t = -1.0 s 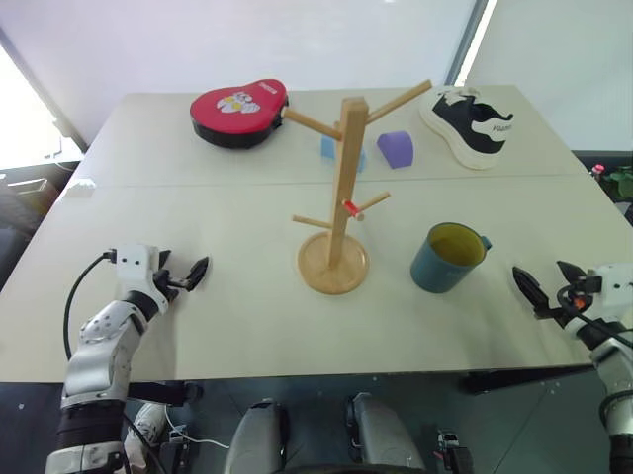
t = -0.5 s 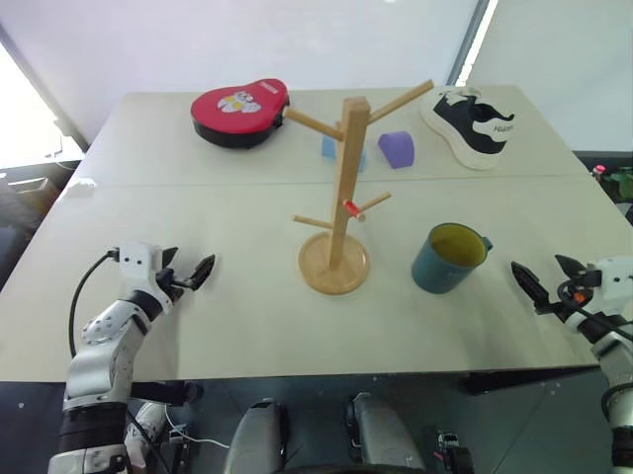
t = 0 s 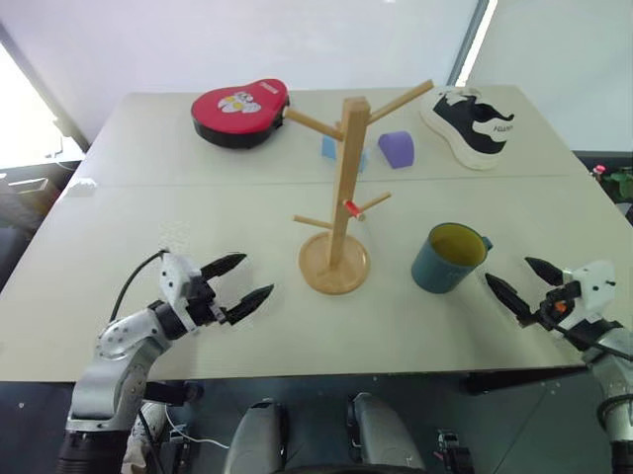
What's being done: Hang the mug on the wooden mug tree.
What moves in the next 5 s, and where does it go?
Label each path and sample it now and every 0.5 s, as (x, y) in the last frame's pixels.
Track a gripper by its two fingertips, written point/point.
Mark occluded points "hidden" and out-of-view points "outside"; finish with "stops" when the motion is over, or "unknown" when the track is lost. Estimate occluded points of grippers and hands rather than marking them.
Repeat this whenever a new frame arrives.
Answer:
teal mug with olive interior: (449, 258) (444, 256) (439, 255) (433, 255) (434, 256) (417, 269) (395, 253) (376, 255) (361, 256) (349, 256) (347, 254)
left gripper: (246, 255)/(274, 285) (269, 269)/(292, 306) (273, 272)/(294, 312) (273, 273)/(294, 313) (273, 270)/(295, 310) (274, 264)/(295, 304) (270, 260)/(290, 300) (265, 247)/(286, 287) (262, 234)/(285, 274) (262, 223)/(284, 265) (267, 225)/(288, 270)
right gripper: (486, 274)/(525, 258) (466, 263)/(501, 241) (456, 256)/(488, 233) (451, 251)/(475, 225) (456, 243)/(460, 234) (432, 234)/(432, 226) (407, 203)/(407, 195) (388, 206)/(389, 197) (374, 207)/(376, 198) (363, 210)/(365, 201) (360, 209)/(362, 200)

